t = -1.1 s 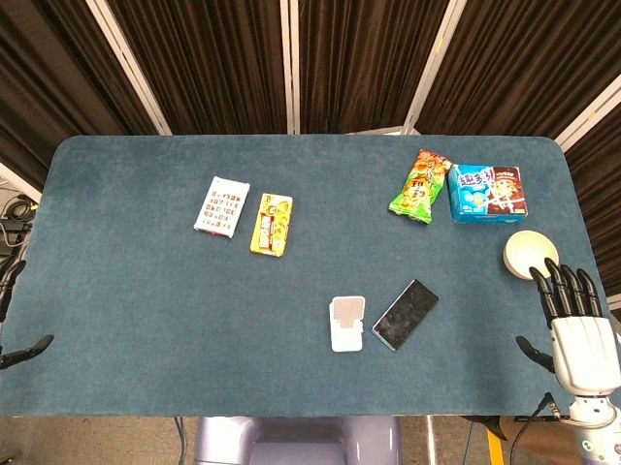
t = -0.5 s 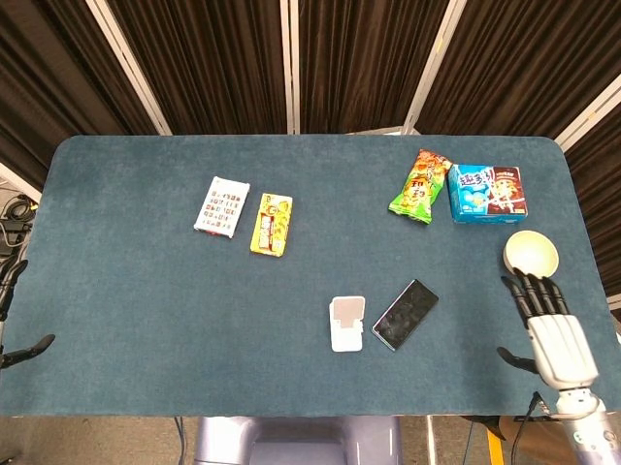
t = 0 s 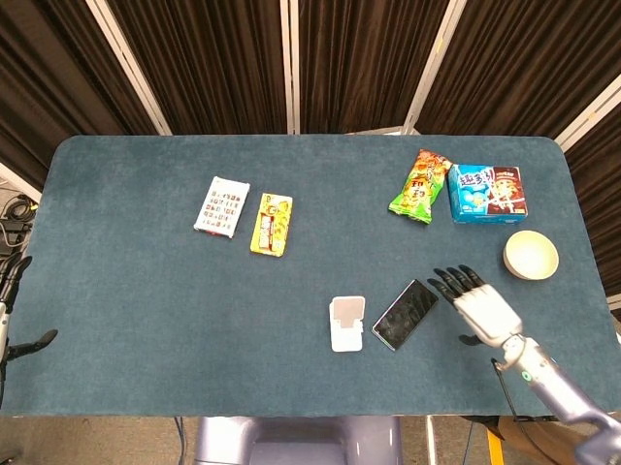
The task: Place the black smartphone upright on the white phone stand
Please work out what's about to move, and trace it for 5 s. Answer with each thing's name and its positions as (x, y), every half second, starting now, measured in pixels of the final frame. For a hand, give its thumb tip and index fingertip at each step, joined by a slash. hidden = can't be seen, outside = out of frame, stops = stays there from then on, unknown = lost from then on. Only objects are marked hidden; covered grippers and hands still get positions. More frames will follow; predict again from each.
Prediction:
black smartphone: (405, 315) (405, 315) (405, 315) (405, 315) (409, 316) (420, 309) (407, 302) (376, 299) (358, 298) (348, 304) (348, 300)
right robot hand: (460, 337)/(428, 280) (429, 333)/(383, 291) (419, 334)/(370, 301) (415, 331)/(371, 304) (418, 331)/(384, 304) (428, 327)/(397, 301) (419, 315)/(381, 295) (395, 300)/(346, 292) (379, 294)/(335, 295) (369, 298)/(328, 301) (369, 294)/(327, 297)

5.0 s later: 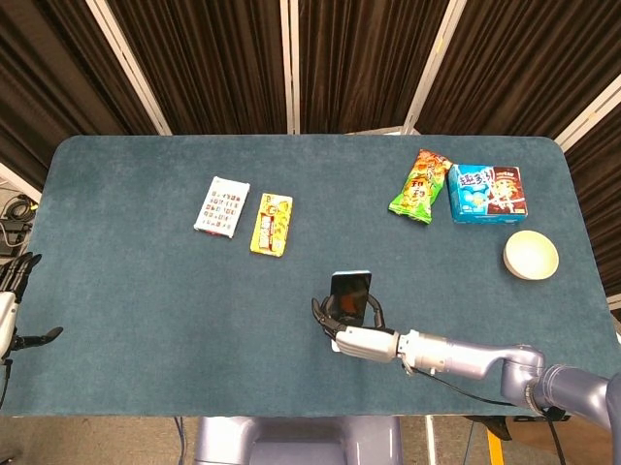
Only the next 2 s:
right robot hand: (369, 294)/(327, 297) (367, 299)/(320, 302) (368, 300)/(313, 305) (386, 301)/(339, 288) (404, 302)/(371, 264)

